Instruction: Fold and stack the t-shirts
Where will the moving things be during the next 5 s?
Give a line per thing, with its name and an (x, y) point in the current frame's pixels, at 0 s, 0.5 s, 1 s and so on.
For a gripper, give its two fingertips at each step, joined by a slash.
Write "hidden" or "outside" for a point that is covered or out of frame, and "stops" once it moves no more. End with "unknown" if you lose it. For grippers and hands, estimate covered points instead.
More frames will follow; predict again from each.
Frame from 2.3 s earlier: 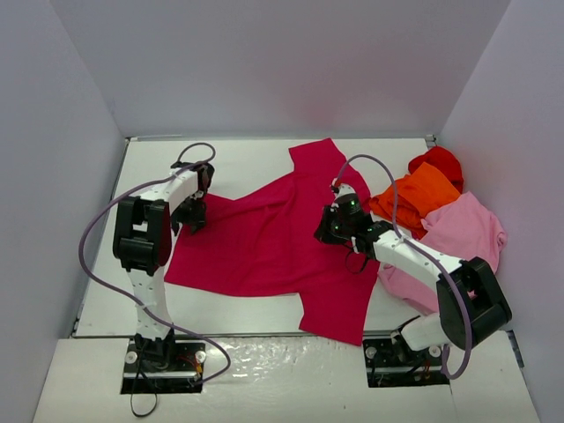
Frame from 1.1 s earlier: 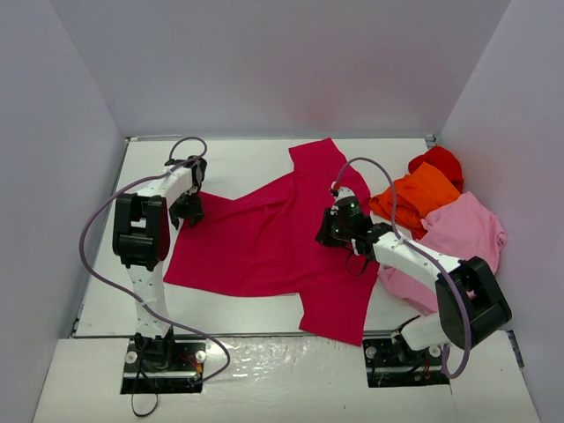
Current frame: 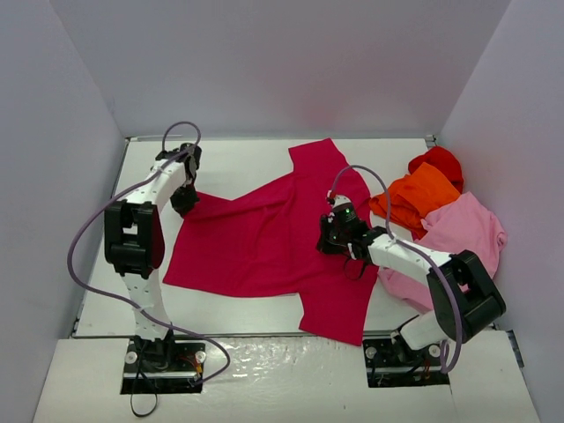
crimson t-shirt: (282, 241) (278, 237) (279, 238) (278, 240) (278, 240) (278, 240) (278, 234) (278, 233) (278, 237) (277, 234) (274, 234)
left gripper: (182, 217)/(185, 216) (176, 171)/(181, 171) (161, 179)/(191, 181) (178, 220)/(205, 209) (199, 240)/(217, 233) (222, 257)/(228, 257) (229, 259)/(235, 258) (225, 260)/(230, 258) (216, 241)/(222, 240) (210, 253)/(214, 253) (199, 255)/(204, 254)
right gripper: (316, 248)/(320, 251) (313, 280)/(316, 285) (320, 279)/(323, 284) (307, 209)/(310, 213) (286, 192)/(290, 195) (263, 182)/(266, 185) (258, 172)/(262, 176) (275, 176)/(279, 180) (321, 198)/(325, 203) (337, 236)/(340, 239) (341, 238)/(345, 241)

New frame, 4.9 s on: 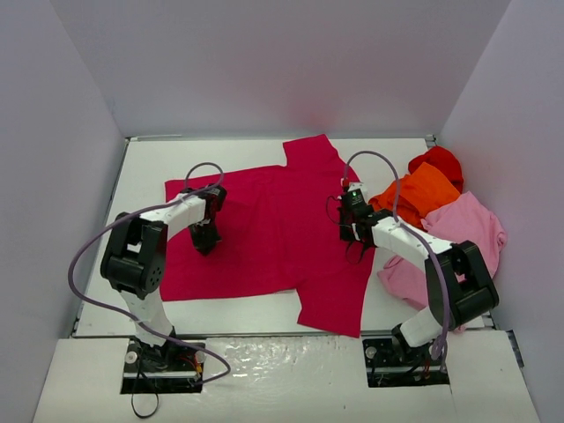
crimson t-shirt: (276, 234) (265, 234) (263, 234) stops
left gripper: (203, 256)/(207, 255) (186, 253)/(190, 252) (172, 252)/(205, 240) (165, 263)/(210, 248) (161, 272)/(204, 257) (160, 272)/(198, 260) (162, 276)/(196, 268) (163, 282)/(195, 275) (165, 283)/(195, 277) (168, 288)/(195, 279) (169, 297)/(197, 284)
right gripper: (340, 237)/(344, 241) (346, 241)/(350, 244) (315, 256)/(333, 260) (306, 299)/(328, 300) (301, 323)/(321, 322) (298, 327)/(315, 324) (300, 334)/(317, 329) (302, 334)/(318, 331) (307, 335)/(321, 334) (313, 338)/(325, 337) (315, 336)/(327, 336)

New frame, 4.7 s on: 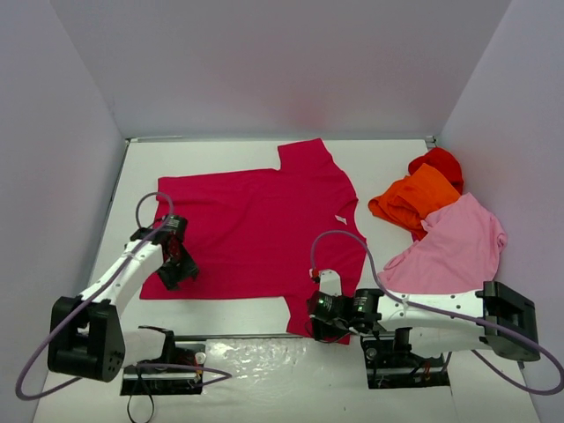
left gripper: (169, 290)/(195, 279) (169, 302)/(199, 287) (171, 304)/(204, 286) (177, 295)/(208, 279) (192, 288)/(203, 283) (192, 290)/(197, 288) (190, 292)/(194, 290) (190, 293)/(194, 291) (190, 289)/(194, 288) (190, 280)/(194, 279) (190, 254)/(194, 253)
right gripper: (316, 339)/(327, 338) (315, 334)/(328, 334) (315, 329)/(328, 330) (316, 327)/(329, 328) (317, 323)/(330, 324) (322, 322)/(333, 323) (318, 324)/(328, 325) (309, 325)/(317, 325) (307, 323)/(313, 324) (309, 320)/(313, 321) (304, 293)/(309, 293)

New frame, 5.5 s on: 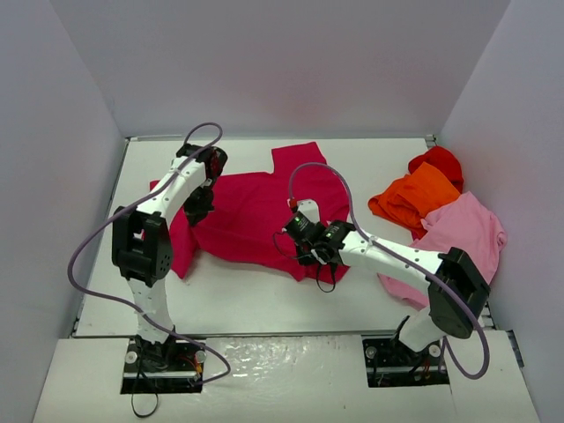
crimson t-shirt: (261, 218) (261, 208) (259, 206) (259, 206) (258, 205) (255, 202) (252, 199) stops
left gripper: (190, 226)/(194, 226) (199, 200)/(204, 199) (189, 201)/(214, 205) (183, 218)/(214, 220) (179, 234)/(213, 235) (180, 240)/(212, 241) (181, 244)/(212, 245) (183, 246)/(212, 246) (185, 246)/(213, 247) (187, 247)/(214, 248) (192, 249)/(208, 251)
right gripper: (300, 263)/(304, 264) (305, 234)/(311, 235) (291, 217)/(309, 219) (297, 236)/(311, 237) (300, 250)/(308, 251) (297, 227)/(304, 228) (298, 195)/(305, 196) (299, 195)/(306, 197) (301, 200)/(308, 202) (303, 206)/(310, 207) (305, 199)/(312, 200)

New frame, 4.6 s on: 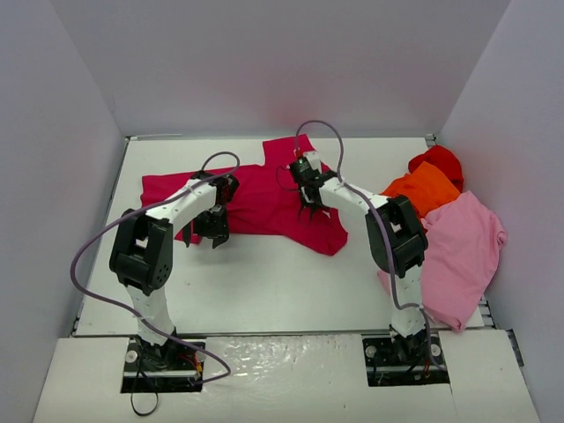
crimson t-shirt: (253, 197) (252, 198) (251, 200) (266, 210) (277, 217) stops
left gripper: (187, 247)/(214, 249) (193, 250)/(207, 251) (198, 248)/(202, 249) (197, 242)/(202, 243) (192, 235)/(197, 237) (170, 231)/(190, 230) (154, 240)/(182, 236) (140, 248)/(175, 241) (143, 249)/(178, 242) stops
right gripper: (303, 206)/(310, 208) (303, 205)/(311, 207) (299, 232)/(306, 233) (320, 243)/(326, 245) (321, 238)/(335, 241) (270, 236)/(291, 238) (237, 252)/(260, 254) (209, 266)/(234, 267) (212, 260)/(234, 262) (215, 254)/(226, 257) (199, 237)/(204, 240)

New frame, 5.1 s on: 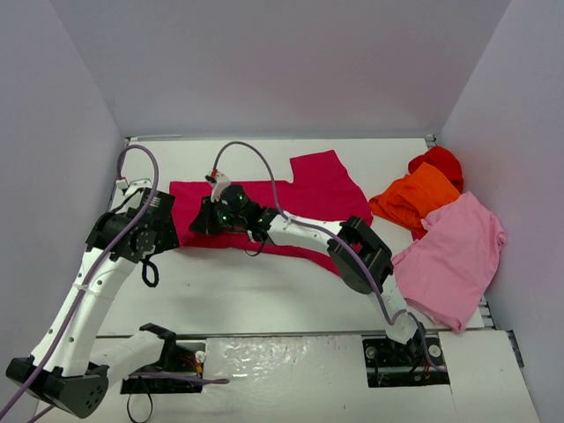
crimson t-shirt: (278, 216) (278, 215) (278, 215) (279, 215) (279, 216) (279, 217) (279, 225) (280, 234) stops
left gripper: (142, 253)/(176, 247) (143, 256)/(177, 249) (144, 259)/(178, 252) (172, 252)/(191, 249) (200, 245)/(204, 245) (206, 242)/(211, 242) (202, 258)/(207, 258) (189, 276)/(194, 276) (180, 278)/(186, 277) (175, 278)/(181, 277) (173, 278)/(180, 278)
right gripper: (189, 229)/(195, 232) (193, 216)/(207, 221) (197, 204)/(219, 209) (221, 217)/(235, 223) (245, 234)/(250, 239) (252, 244)/(258, 249) (267, 263)/(272, 268) (279, 296)/(285, 302) (259, 279)/(276, 278) (215, 257)/(231, 251) (199, 247)/(212, 240)

